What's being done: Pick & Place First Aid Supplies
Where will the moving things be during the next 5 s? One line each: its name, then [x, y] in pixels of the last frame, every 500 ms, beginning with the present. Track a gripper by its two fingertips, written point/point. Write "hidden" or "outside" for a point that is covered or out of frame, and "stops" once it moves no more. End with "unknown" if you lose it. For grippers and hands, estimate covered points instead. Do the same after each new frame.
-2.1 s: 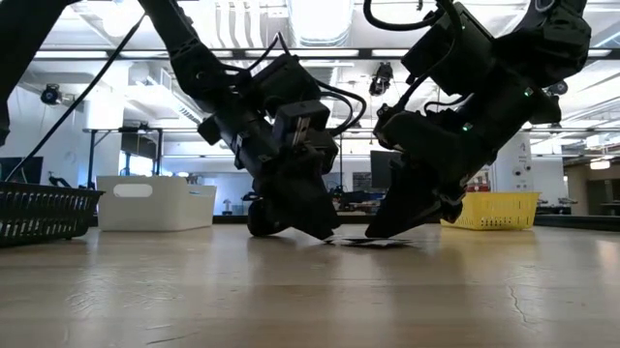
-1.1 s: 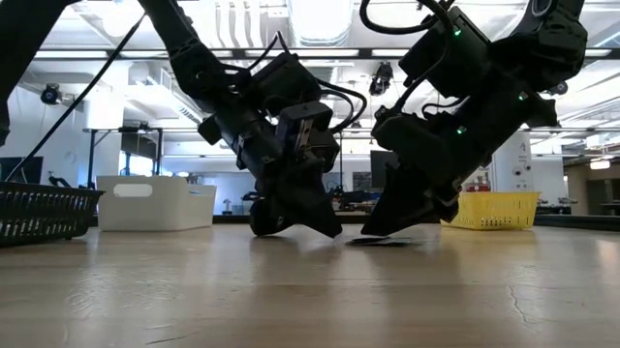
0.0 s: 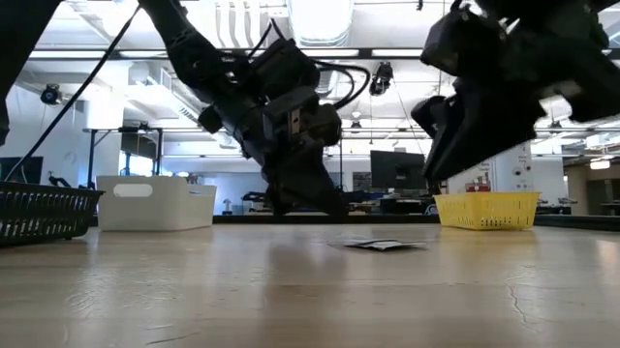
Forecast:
white packet with dark label: [363, 242] [363, 242] [361, 237] [360, 234] [356, 230] [355, 227] [365, 216] [401, 187] [437, 158] [437, 139] [436, 135]
robot's left gripper: [341, 211]/[341, 211] [343, 211]/[343, 211] [337, 234]/[337, 234] [333, 236]/[333, 236] [338, 232]/[338, 232] [343, 218]/[343, 218] [340, 166]/[340, 166] [320, 158]/[320, 158] [314, 166]/[314, 166] [330, 152]/[330, 152] [338, 145]/[337, 143]
robot's right gripper: [433, 176]/[426, 177] [417, 188]/[408, 185] [405, 202]/[391, 195] [393, 233]/[375, 215] [374, 234]/[366, 224] [369, 227]/[369, 227] [371, 217]/[371, 217] [400, 175]/[399, 175] [445, 157]/[445, 157] [435, 92]/[435, 92] [443, 129]/[443, 129]

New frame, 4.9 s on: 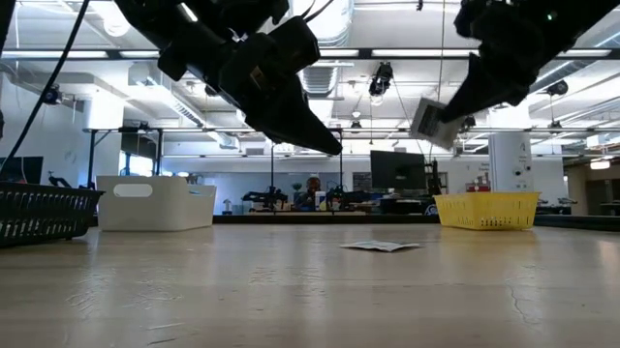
white packet with dark label: [437, 124] [411, 157] [392, 139] [379, 120] [369, 107] [367, 113] [357, 130] [313, 143] [261, 144] [218, 143] [198, 134]
robot's left gripper: [336, 147]/[335, 146] [352, 126]/[351, 120] [352, 125]/[352, 119] [355, 122]/[354, 115] [359, 114]/[358, 107] [358, 111]/[358, 110] [356, 114]/[356, 114] [319, 144]/[319, 144] [237, 133]/[237, 133] [208, 130]/[208, 130] [198, 135]/[198, 135]
robot's right gripper: [441, 117]/[441, 117] [418, 150]/[418, 150] [401, 136]/[401, 136] [385, 111]/[385, 111] [376, 109]/[376, 109] [375, 112]/[375, 112] [376, 119]/[376, 121] [408, 128]/[408, 134] [423, 129]/[423, 134] [427, 156]/[427, 159] [423, 156]/[423, 157]

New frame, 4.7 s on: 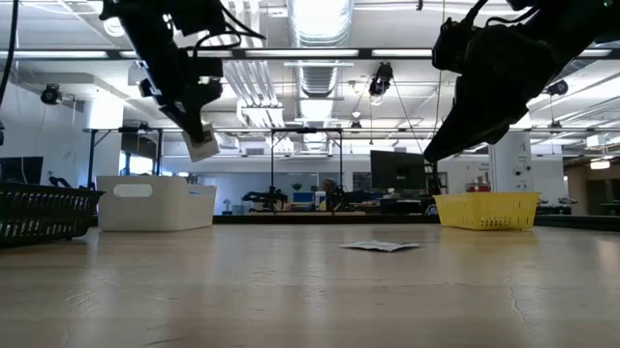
white packet with dark label: [201, 142] [193, 130] [176, 123] [171, 143] [169, 171] hidden hidden hidden hidden hidden hidden
robot's left gripper: [201, 138]/[201, 138] [195, 127]/[195, 127] [177, 121]/[177, 121] [172, 147]/[172, 147] [170, 166]/[170, 166] [163, 186]/[164, 186] [182, 162]/[185, 162] [226, 119]/[227, 115] [263, 93]/[262, 88] [316, 129]/[316, 129] [352, 154]/[352, 154]
robot's right gripper: [427, 157]/[428, 160] [412, 137]/[413, 135] [427, 88]/[430, 84] [438, 98]/[441, 95] [417, 108]/[420, 107] [406, 98]/[406, 99] [432, 83]/[429, 86] [442, 97]/[438, 100] [435, 146]/[431, 147] [418, 147]/[414, 148] [408, 143]/[405, 144]

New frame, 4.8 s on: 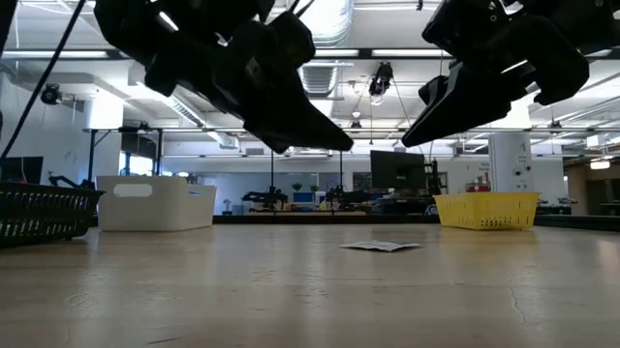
white packet with fine print: [382, 246] [379, 245] [377, 245] [374, 245] [372, 245] [372, 244] [373, 243] [372, 241] [372, 240] [371, 238] [371, 235]
robot's left gripper: [345, 140]/[345, 140] [353, 201]/[353, 201] [346, 240]/[346, 240] [337, 249]/[337, 249] [336, 250]/[336, 250] [336, 250]/[336, 250] [340, 246]/[340, 246] [344, 242]/[344, 242] [341, 246]/[341, 245] [344, 242]/[344, 242] [344, 240]/[344, 240]
robot's right gripper: [410, 144]/[406, 144] [407, 141]/[404, 142] [408, 142]/[404, 143] [426, 160]/[417, 158] [455, 226]/[430, 209] [422, 244]/[402, 226] [409, 253]/[392, 236] [398, 254]/[385, 240] [403, 256]/[392, 245] [380, 242]/[370, 231] [381, 239]/[379, 237]

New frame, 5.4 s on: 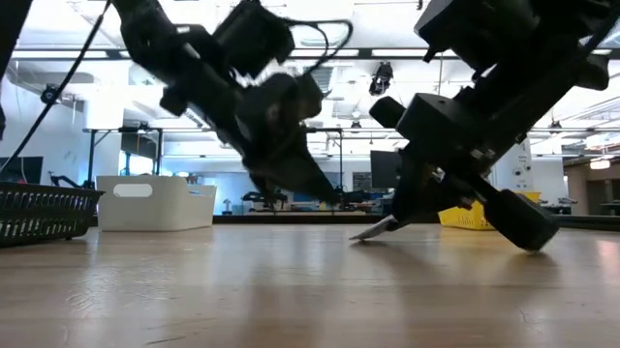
white packet with fine print: [374, 229] [390, 171] [396, 150] [387, 141] [374, 133] [349, 145] [300, 170] [237, 143] [199, 158] [160, 172] [154, 183]
robot's left gripper: [334, 201]/[334, 201] [334, 160]/[334, 160] [347, 143]/[345, 140] [352, 137]/[350, 131] [357, 127]/[356, 122] [351, 136]/[351, 136] [300, 167]/[300, 167] [233, 130]/[233, 130] [178, 129]/[178, 129] [150, 168]/[150, 168] [152, 169]/[154, 170]
robot's right gripper: [386, 226]/[386, 226] [401, 172]/[400, 172] [411, 143]/[411, 143] [392, 137]/[392, 137] [378, 129]/[378, 129] [381, 132]/[381, 133] [401, 148]/[399, 150] [409, 153]/[407, 155] stops

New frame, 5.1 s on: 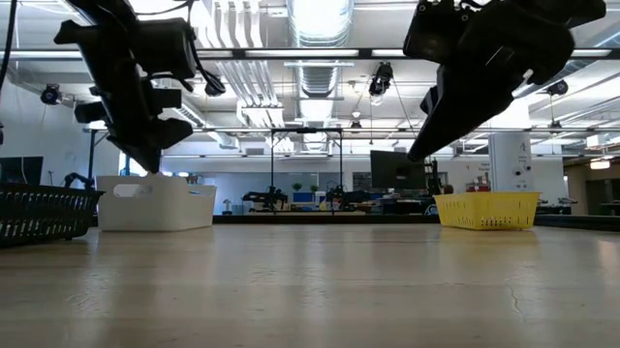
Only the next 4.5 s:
flat white packet: hidden hidden hidden hidden hidden hidden hidden hidden [541, 245] [480, 241]
robot's left gripper: [152, 168]/[156, 169] [166, 151]/[171, 154] [208, 134]/[212, 135] [248, 109]/[251, 107] [248, 105]/[251, 103] [249, 105]/[251, 104] [249, 105]/[251, 103] [248, 106]/[250, 104] [248, 107]/[250, 105] [257, 136]/[258, 134]
robot's right gripper: [413, 157]/[411, 158] [468, 178]/[465, 179] [555, 160]/[551, 162] outside outside outside outside outside [552, 254]/[551, 253] [467, 246]/[467, 245]

